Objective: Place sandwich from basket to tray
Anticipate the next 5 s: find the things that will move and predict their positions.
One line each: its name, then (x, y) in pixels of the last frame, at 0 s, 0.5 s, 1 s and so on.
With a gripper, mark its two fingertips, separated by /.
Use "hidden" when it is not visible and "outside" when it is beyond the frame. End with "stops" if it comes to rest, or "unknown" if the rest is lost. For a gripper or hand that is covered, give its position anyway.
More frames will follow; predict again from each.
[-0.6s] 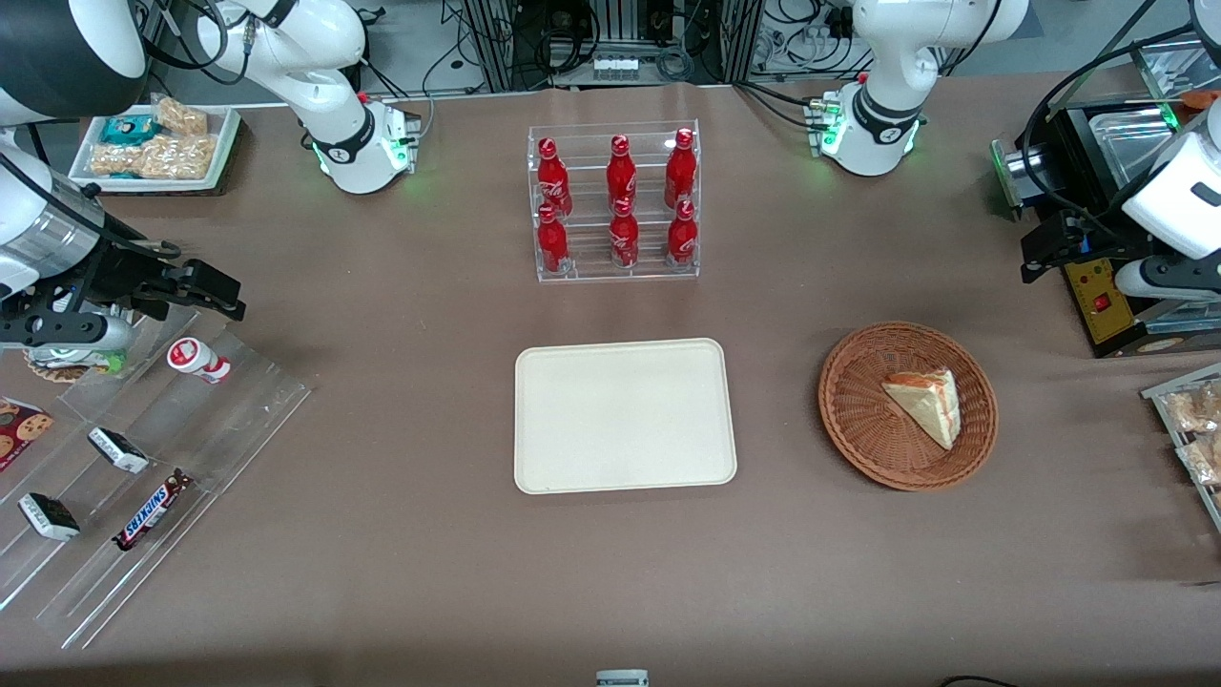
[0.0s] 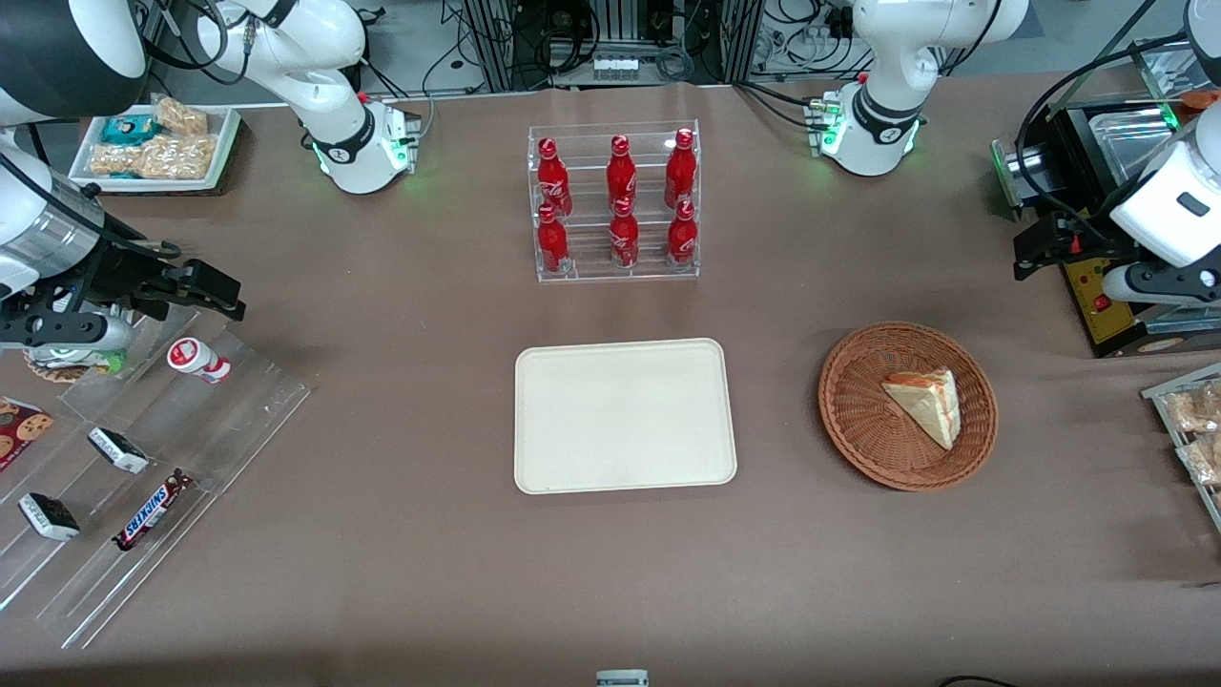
triangular sandwich: (925, 405) (925, 405) (925, 405) (925, 405) (925, 405) (929, 399) (832, 421) (664, 445) (623, 422) stops
gripper: (1022, 273)/(1104, 278) (997, 282)/(1073, 286) (949, 348)/(1013, 350) (939, 388)/(982, 359) (926, 418)/(952, 380) (928, 394)/(938, 380) (830, 406)/(842, 398) (662, 404)/(670, 403) (623, 393)/(631, 392) (613, 403)/(648, 397) (672, 395)/(732, 376)

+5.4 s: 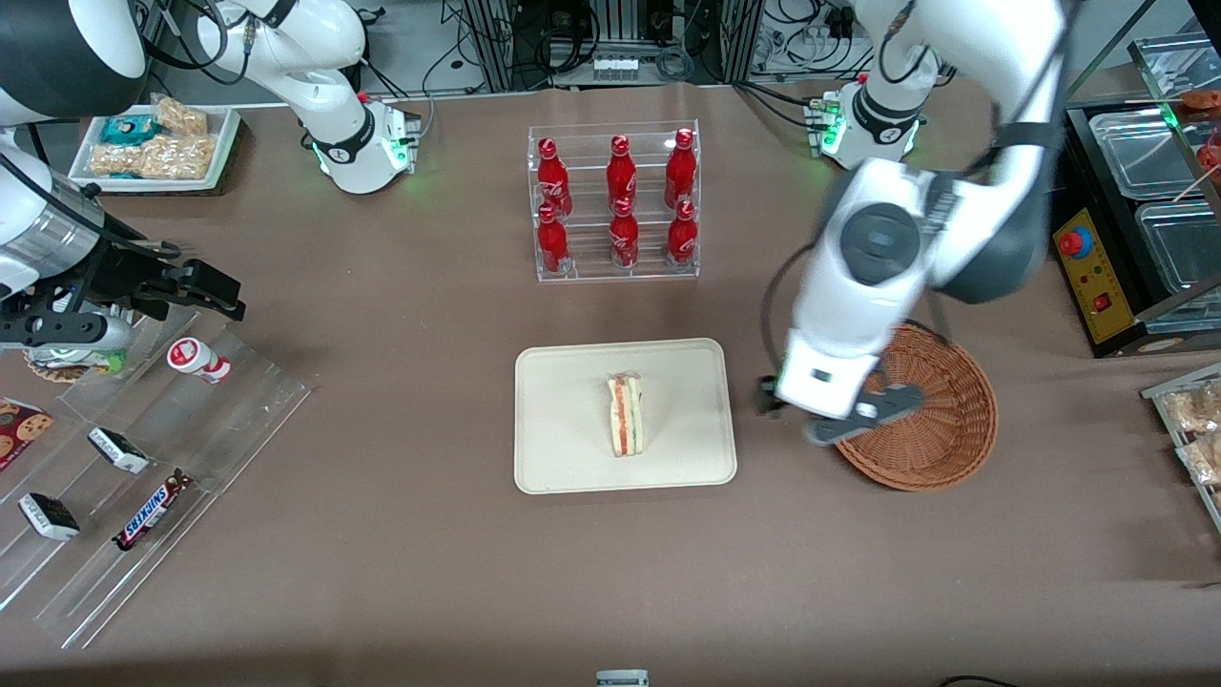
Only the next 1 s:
gripper: (773, 412)/(833, 389) (913, 374)/(980, 358) (999, 325)/(1076, 324)

